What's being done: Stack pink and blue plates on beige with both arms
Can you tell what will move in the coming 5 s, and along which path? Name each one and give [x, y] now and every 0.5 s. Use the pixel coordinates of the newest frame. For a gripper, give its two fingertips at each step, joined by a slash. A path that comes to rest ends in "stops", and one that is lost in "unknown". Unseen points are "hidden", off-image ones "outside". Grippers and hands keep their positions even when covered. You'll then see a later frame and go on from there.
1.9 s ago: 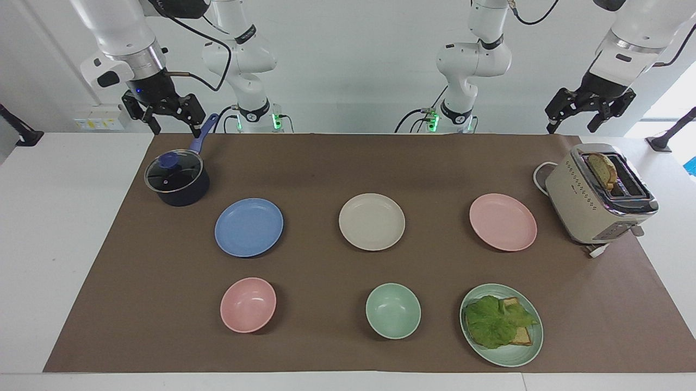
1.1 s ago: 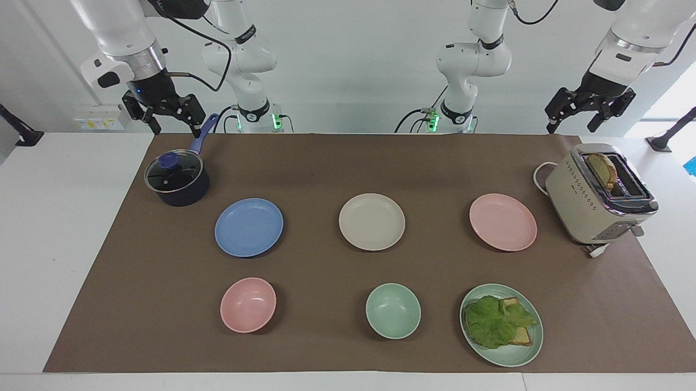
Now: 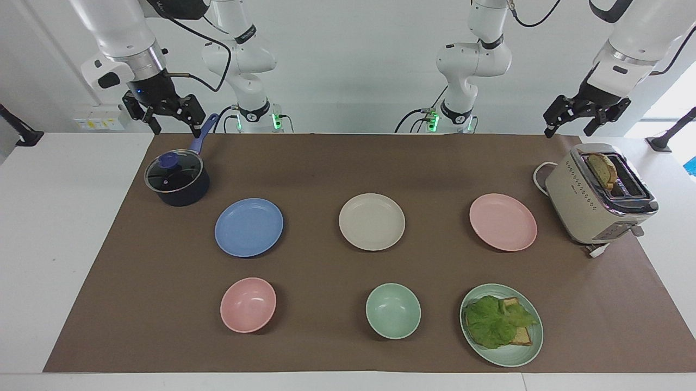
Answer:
pink plate: [502, 222] [502, 222] [502, 222] [502, 222] [502, 222] [502, 222] [502, 222] [501, 223] [498, 220] [487, 211] [452, 199]
robot's left gripper: [550, 134]/[587, 132] [546, 160]/[580, 157] [539, 184]/[569, 180] [524, 204]/[553, 200] [519, 214]/[546, 210] [516, 216]/[541, 211] [522, 216]/[530, 214] [521, 218]/[528, 216] [524, 215]/[528, 215] [522, 202]/[523, 201] [483, 191]/[484, 191]

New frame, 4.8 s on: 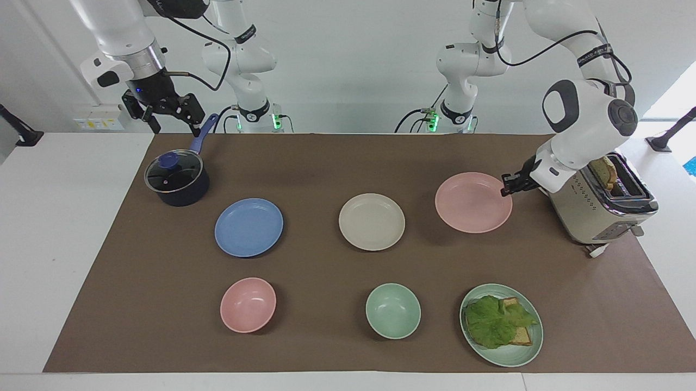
pink plate: [473, 202] [415, 192] [388, 197] [368, 217] stops
robot's left gripper: [502, 193]/[503, 193] [445, 188]/[446, 188] [402, 202]/[404, 202] [397, 210]/[399, 210] [390, 210]/[409, 209] [419, 209]/[447, 208] [504, 201]/[537, 202] [532, 179]/[568, 179] [540, 164]/[578, 164] stops
robot's right gripper: [159, 130]/[196, 134] [157, 132]/[194, 135] [158, 139]/[194, 143] [157, 140]/[194, 143] [158, 140]/[194, 143] [168, 164]/[202, 167] [183, 205]/[215, 208] [198, 222]/[227, 225] [204, 225]/[227, 228] [215, 227]/[219, 227] [211, 213]/[212, 213]

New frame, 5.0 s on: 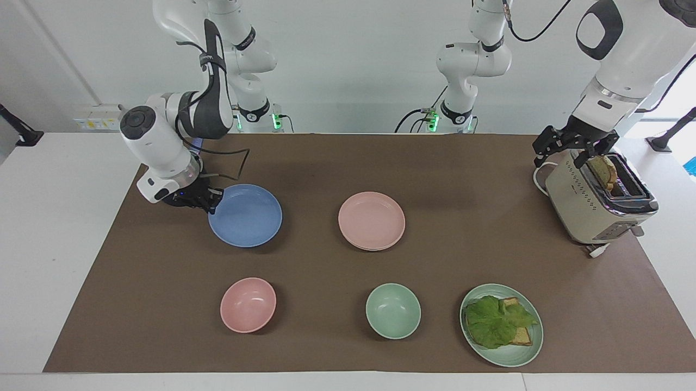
blue plate: [245, 215] [281, 205] [312, 201] [341, 205] [366, 210] [369, 214] [371, 217] stops
robot's right gripper: [210, 212]/[212, 212] [229, 203]/[231, 203] [289, 204]/[291, 203] [327, 210]/[329, 210] [334, 216]/[335, 215] [334, 217]/[336, 216] [338, 222]/[340, 221] [331, 224]/[347, 220] [273, 221]/[306, 216] [249, 191]/[286, 191] [221, 157]/[260, 160]

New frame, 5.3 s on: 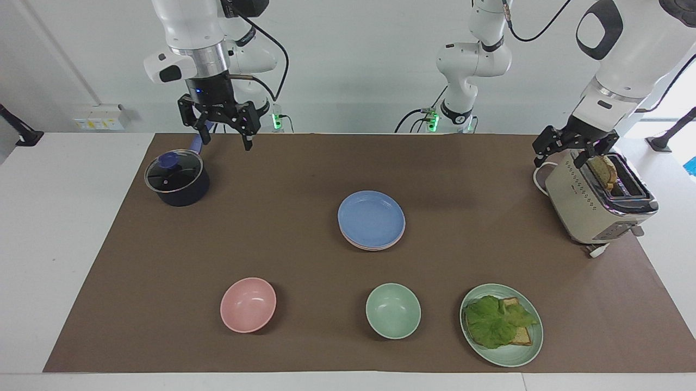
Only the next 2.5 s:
robot's right gripper: [209, 142]/[247, 147] [161, 118]/[194, 128] [144, 118]/[180, 124] [155, 133]/[191, 138] [169, 135]/[205, 140] [161, 135]/[197, 139]

